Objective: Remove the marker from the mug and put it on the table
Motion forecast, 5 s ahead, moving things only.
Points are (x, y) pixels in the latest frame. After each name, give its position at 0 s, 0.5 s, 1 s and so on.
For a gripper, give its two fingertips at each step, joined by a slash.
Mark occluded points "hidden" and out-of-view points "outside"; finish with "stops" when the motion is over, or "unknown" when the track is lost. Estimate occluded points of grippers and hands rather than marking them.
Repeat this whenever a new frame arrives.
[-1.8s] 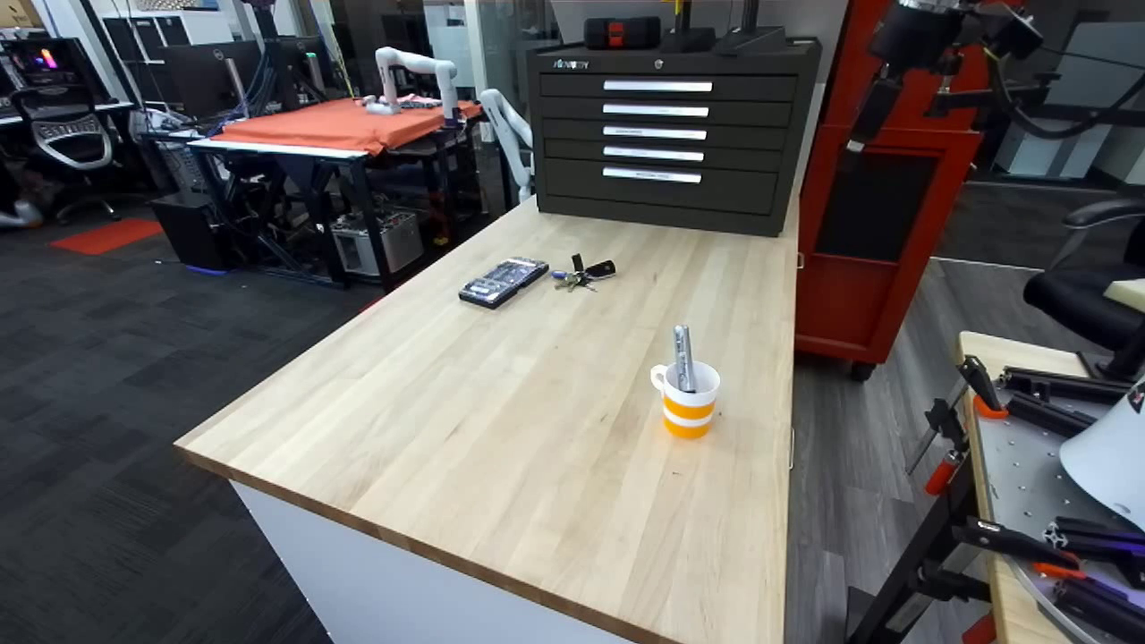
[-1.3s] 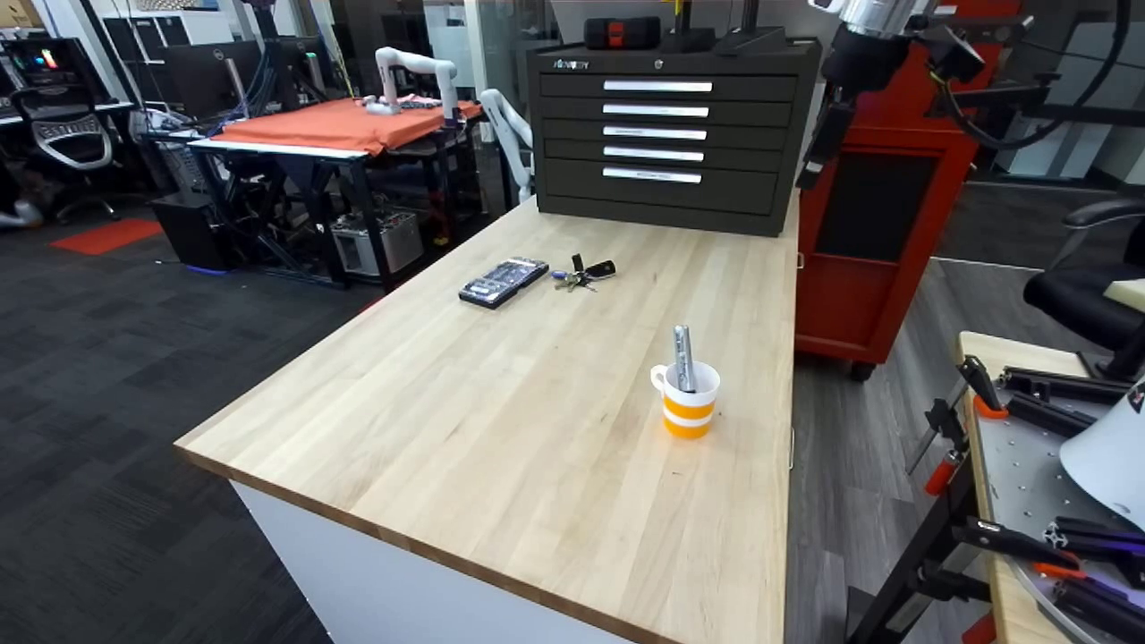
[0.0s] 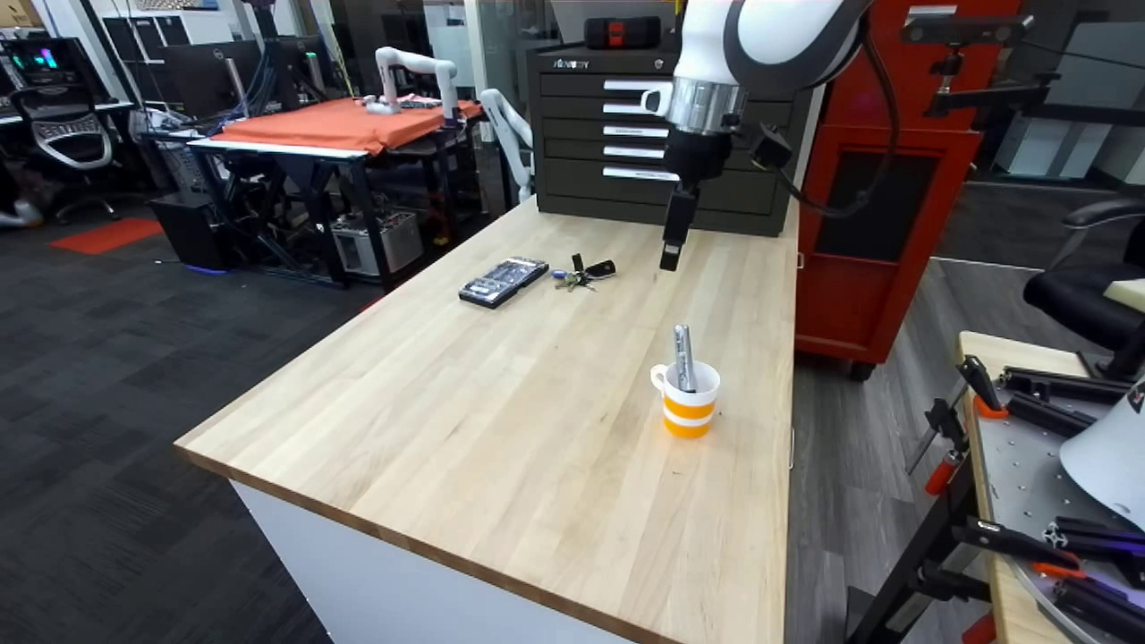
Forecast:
black robot gripper: (667, 268)/(671, 247) (672, 282)/(675, 259) (683, 302)/(685, 276) (688, 329)/(687, 299) (689, 345)/(685, 315) (681, 347)/(677, 317) (674, 345)/(673, 315) (683, 342)/(678, 312) (685, 338)/(678, 308) (702, 343)/(688, 314) (703, 346)/(692, 323)

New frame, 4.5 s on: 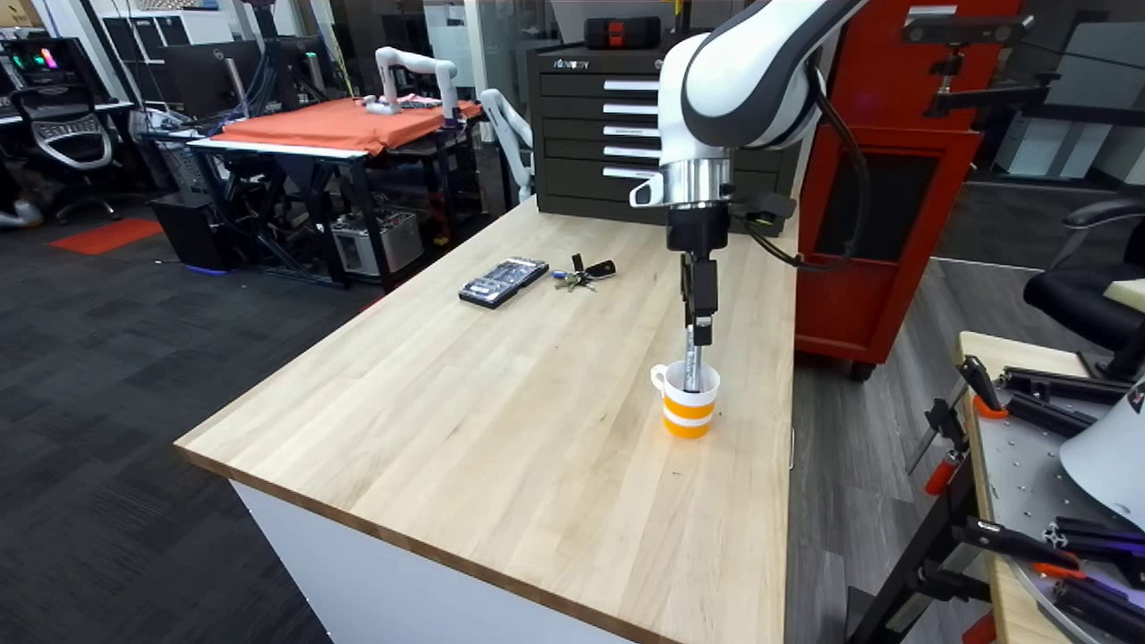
gray marker with black cap: (692, 376) (694, 376) (696, 376) (698, 374) (703, 354) (706, 330) (689, 272) (664, 271) (663, 296) (675, 323) (687, 351)
black robot gripper: (703, 343)/(689, 315) (703, 346)/(692, 323) (703, 348)/(696, 332) (703, 349)/(700, 338) (709, 325)/(704, 315) (713, 298)/(707, 289) (699, 241)/(695, 233) (675, 246)/(674, 238) (670, 270)/(670, 259) (676, 294)/(677, 278) (683, 319)/(684, 296)

